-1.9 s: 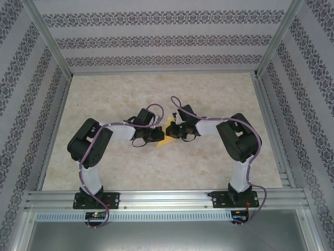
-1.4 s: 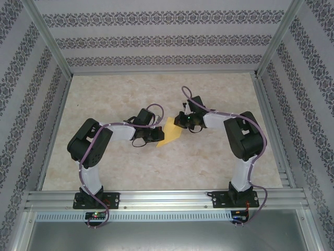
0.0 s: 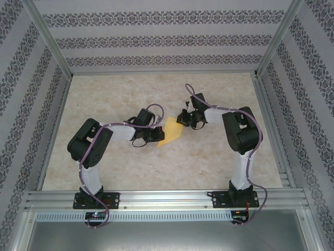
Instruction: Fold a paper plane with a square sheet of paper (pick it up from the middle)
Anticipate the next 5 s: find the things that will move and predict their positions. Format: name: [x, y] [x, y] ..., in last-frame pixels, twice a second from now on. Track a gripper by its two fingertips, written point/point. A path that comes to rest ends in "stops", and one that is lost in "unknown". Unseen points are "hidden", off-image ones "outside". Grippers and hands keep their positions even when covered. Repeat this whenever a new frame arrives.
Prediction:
robot's left gripper: [163, 139]/[163, 139] [163, 139]/[163, 139] [163, 139]/[163, 139] [163, 139]/[163, 139] [163, 139]/[163, 139] [164, 139]/[164, 139] [166, 140]/[167, 140] [164, 143]/[165, 143] [163, 143]/[164, 143] [160, 146]/[161, 146] [158, 147]/[158, 147]
robot's right gripper: [177, 122]/[177, 122] [178, 113]/[178, 113] [171, 126]/[171, 126] [182, 117]/[182, 117] [168, 124]/[168, 124] [165, 132]/[165, 132] stops

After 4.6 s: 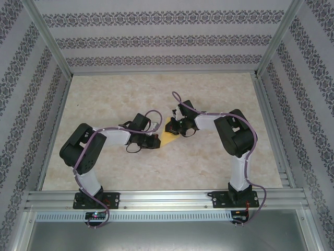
robot's left gripper: [159, 147]/[160, 147] [159, 145]/[159, 145] [165, 140]/[165, 140] [163, 142]/[163, 142] [158, 146]/[158, 146] [162, 143]/[162, 143] [161, 143]/[162, 143] [161, 143]/[161, 143] [161, 142]/[161, 142] [161, 142]/[161, 142] [161, 138]/[165, 137]
robot's right gripper: [165, 132]/[166, 132] [165, 132]/[166, 132] [165, 132]/[165, 132] [166, 132]/[166, 132] [165, 132]/[165, 132] [165, 132]/[165, 132] [163, 136]/[163, 136] [163, 137]/[163, 137] [172, 127]/[172, 127] [183, 118]/[183, 118] [183, 115]/[187, 118]

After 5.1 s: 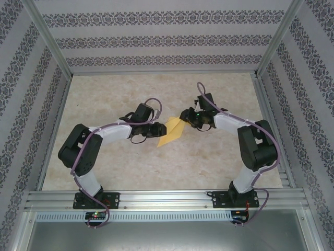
yellow folded paper: [172, 130] [172, 131] [171, 131] [170, 130] [162, 115] [160, 113] [155, 114] [148, 115] [146, 121] [149, 130] [149, 130]
robot's left gripper: [161, 134]/[165, 133] [145, 128]/[155, 124] [136, 129]/[151, 123] [138, 132]/[150, 123] [149, 125]/[157, 119] [156, 119]/[158, 117] [156, 118]/[157, 117] [145, 111]/[146, 111] [142, 122]/[143, 122] [146, 124]/[157, 125] [113, 122]/[129, 117]
robot's right gripper: [180, 118]/[185, 122] [171, 125]/[176, 129] [168, 126]/[172, 129] [167, 124]/[167, 124] [161, 109]/[161, 109] [160, 109]/[160, 109] [162, 111]/[164, 114] [184, 107]/[192, 113] [196, 114]/[206, 121] [191, 119]/[200, 124] [148, 132]/[151, 132]

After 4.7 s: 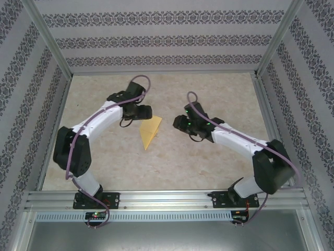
yellow folded paper: [149, 130] [149, 130] [149, 130] [158, 129] [165, 129] stops
robot's left gripper: [134, 117]/[148, 116] [108, 122]/[124, 115] [107, 121]/[123, 113] [107, 120]/[122, 112] [109, 121]/[125, 113] [111, 122]/[126, 113] [113, 122]/[127, 113] [115, 123]/[130, 114] [130, 131]/[142, 123] [146, 135]/[155, 130] [153, 139]/[160, 135]
robot's right gripper: [176, 124]/[182, 127] [139, 134]/[142, 134] [140, 140]/[143, 140] [151, 145]/[155, 144] [166, 136]/[173, 135] [154, 127]/[160, 127] [152, 131]/[157, 131] [154, 129]/[160, 130] [164, 129]/[167, 130] stops

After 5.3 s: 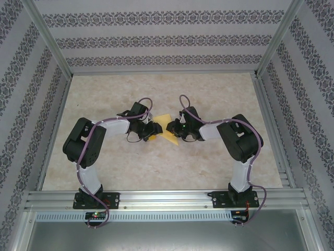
robot's left gripper: [155, 137]/[162, 134] [157, 136]/[163, 133] [157, 137]/[163, 133] [157, 137]/[163, 133] [160, 137]/[166, 133] [160, 137]/[166, 133] [162, 140]/[168, 136] [163, 141]/[169, 135] [166, 138]/[171, 133] [166, 136]/[170, 133] [166, 136]/[167, 135]
robot's right gripper: [166, 129]/[168, 131] [168, 129]/[169, 131] [170, 128]/[171, 129] [173, 132]/[175, 133] [174, 131]/[176, 132] [174, 131]/[176, 133] [174, 134]/[176, 135] [174, 134]/[176, 135] [175, 134]/[176, 135] [175, 134]/[176, 136] [173, 126]/[180, 130]

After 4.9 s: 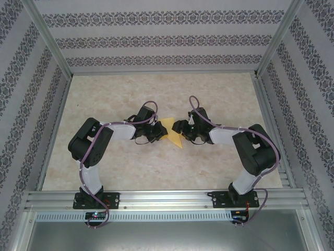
robot's left gripper: [167, 136]/[167, 135] [166, 134]/[167, 134] [166, 134]/[166, 133] [165, 135]/[166, 134] [164, 135]/[167, 133] [157, 126]/[163, 121] [151, 126]/[159, 120] [160, 127]/[165, 124] [168, 129]/[172, 126] stops
robot's right gripper: [173, 129]/[179, 133] [172, 137]/[181, 135] [168, 144]/[175, 138] [167, 140]/[172, 135] [168, 138]/[170, 136] [169, 139]/[169, 139] [170, 134]/[170, 134] [173, 132]/[173, 132] [176, 133]/[176, 133] [176, 137]/[177, 137] [174, 137]/[176, 137]

